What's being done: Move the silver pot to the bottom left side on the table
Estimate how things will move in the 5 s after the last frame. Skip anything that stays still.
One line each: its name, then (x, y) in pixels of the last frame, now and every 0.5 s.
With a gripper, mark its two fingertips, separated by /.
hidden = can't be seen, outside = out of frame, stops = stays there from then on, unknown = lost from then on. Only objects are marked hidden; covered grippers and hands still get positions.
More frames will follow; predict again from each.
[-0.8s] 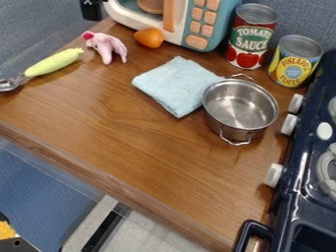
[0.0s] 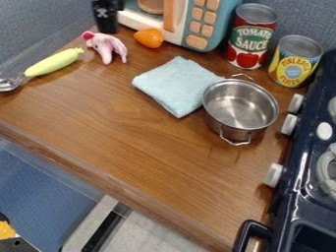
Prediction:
silver pot: (240, 109) (240, 109) (240, 109) (240, 109) (241, 108) (231, 100) (216, 84) (137, 75) (79, 98) (74, 102) (69, 106)
light blue folded cloth: (177, 85) (177, 85) (177, 85) (177, 85) (177, 85) (166, 83) (156, 80) stops
black robot gripper: (108, 32)/(119, 10) (161, 72)/(180, 42) (200, 108)/(225, 86) (199, 118)/(224, 100) (202, 124)/(221, 110) (203, 117)/(214, 106) (197, 101)/(206, 91) (117, 100)/(124, 89) (59, 124)/(66, 111) (52, 133)/(65, 114) (46, 142)/(65, 118)

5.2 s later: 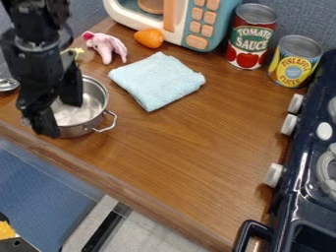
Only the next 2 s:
black robot gripper: (50, 136)/(74, 106) (46, 114)/(71, 80) stops

